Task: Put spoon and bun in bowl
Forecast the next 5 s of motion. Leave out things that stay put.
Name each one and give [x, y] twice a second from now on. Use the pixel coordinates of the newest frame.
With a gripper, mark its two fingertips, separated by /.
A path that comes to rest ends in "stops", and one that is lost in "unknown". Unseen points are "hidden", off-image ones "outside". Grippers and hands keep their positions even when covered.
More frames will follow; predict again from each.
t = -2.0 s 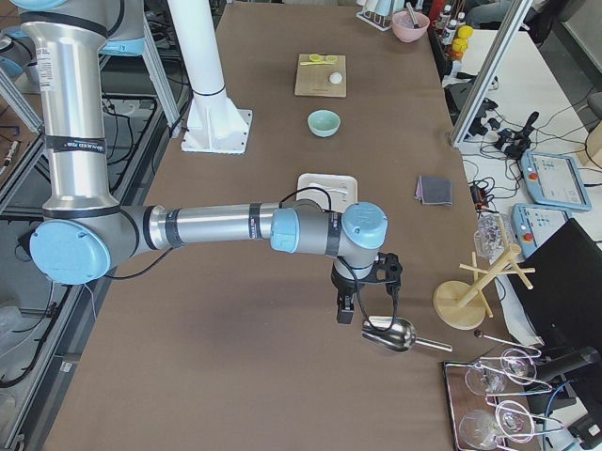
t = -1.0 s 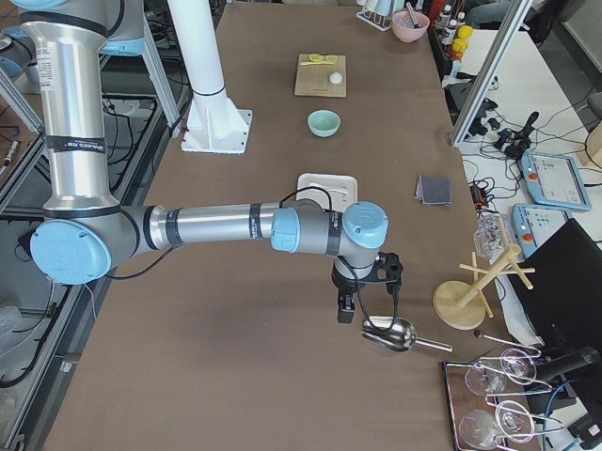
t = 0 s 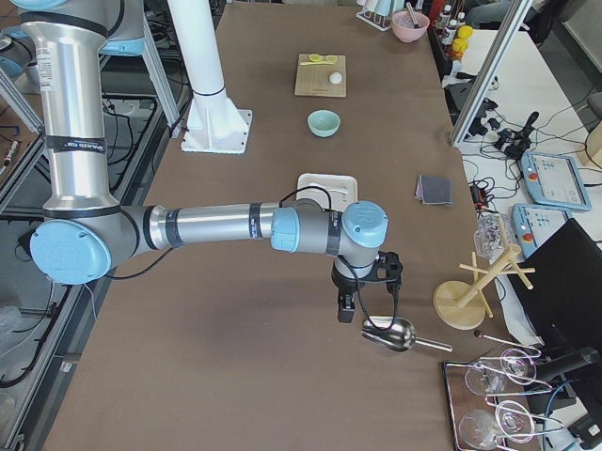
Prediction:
robot's left gripper: outside outside outside outside/[351, 4] [364, 15]/[358, 23] [365, 28]/[360, 36] [365, 33]/[360, 40] [361, 41]/[355, 48] stops
robot's right gripper: [342, 283]/[342, 316] [342, 283]/[342, 316] [343, 279]/[343, 312] [348, 241]/[351, 270] [350, 215]/[357, 241] [347, 202]/[354, 226] [344, 180]/[345, 201] [336, 173]/[337, 192] [333, 177]/[334, 194] [331, 181]/[332, 198] [331, 185]/[332, 198]

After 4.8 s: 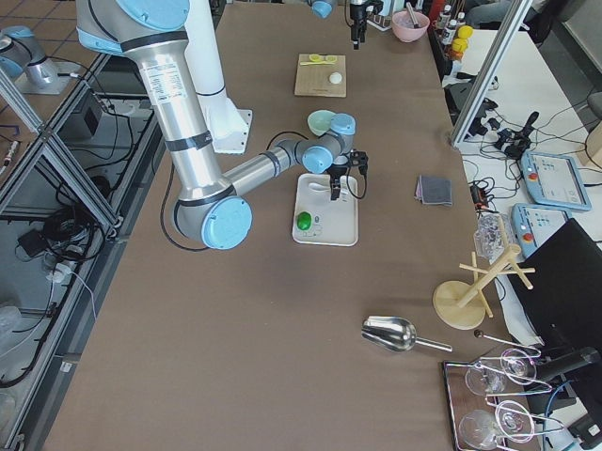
white spoon: [326, 189] [326, 189] [326, 189] [327, 183] [328, 168] [326, 152] [324, 137] [324, 127] [324, 123] stops
white bun: [336, 78] [336, 78] [336, 78] [336, 78] [336, 78] hidden hidden hidden hidden [340, 69] [344, 67]
robot's left gripper: [360, 44]/[354, 50] [361, 44]/[355, 50] [361, 44]/[355, 51] [362, 45]/[356, 51] [361, 47]/[355, 54] [351, 63]/[344, 70] [343, 67]/[335, 75] [339, 70]/[332, 78] [334, 77]/[332, 79] [338, 69]/[338, 70] [346, 64]/[345, 65]
robot's right gripper: [332, 183]/[333, 199] [331, 187]/[331, 197] [330, 186]/[331, 193] [330, 185]/[331, 189] [335, 165]/[335, 168] [337, 142]/[336, 146] [333, 129]/[333, 132] [330, 124]/[329, 127] [331, 121]/[330, 124] [330, 117]/[330, 121] [336, 116]/[335, 119]

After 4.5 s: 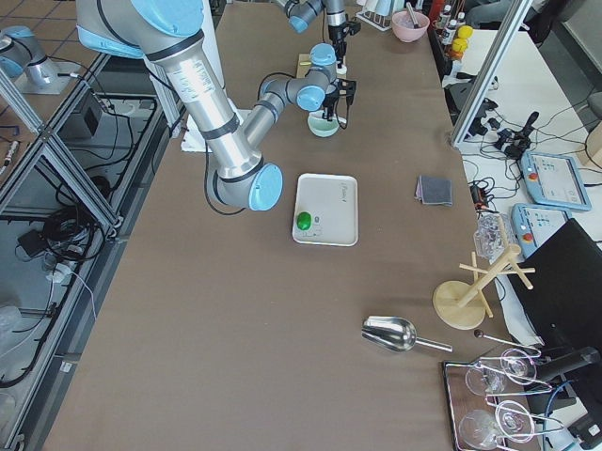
white bun: [340, 69] [344, 67] [347, 66] [350, 65] hidden hidden hidden hidden hidden hidden [323, 120]
robot's left gripper: [339, 68]/[338, 69] [346, 64]/[346, 65] [348, 64]/[347, 65] [349, 64]/[348, 65] [346, 74]/[346, 74] [327, 94]/[326, 95] [320, 110]/[319, 111] [323, 109]/[319, 113] [334, 98]/[330, 103] [357, 51]/[352, 61] [370, 6]/[366, 16]
robot's right gripper: [330, 117]/[330, 120] [336, 117]/[335, 120] [337, 119]/[336, 123] [337, 108]/[334, 121] [345, 99]/[341, 117] [350, 116]/[349, 134] [352, 131]/[354, 150] [350, 138]/[352, 156] [343, 155]/[345, 175] [344, 196]/[347, 220] [337, 257]/[344, 287]

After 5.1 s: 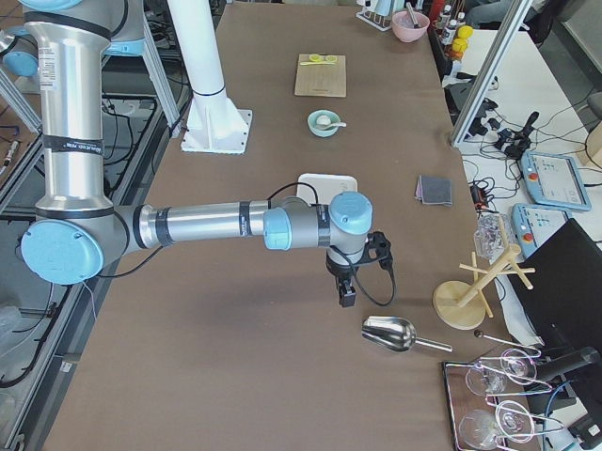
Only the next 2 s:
robot's left gripper: outside/[366, 7] outside outside outside outside
robot's right gripper: [335, 271]/[343, 301] [334, 293]/[337, 328] [339, 285]/[338, 319] [340, 277]/[339, 310] [341, 275]/[340, 307]

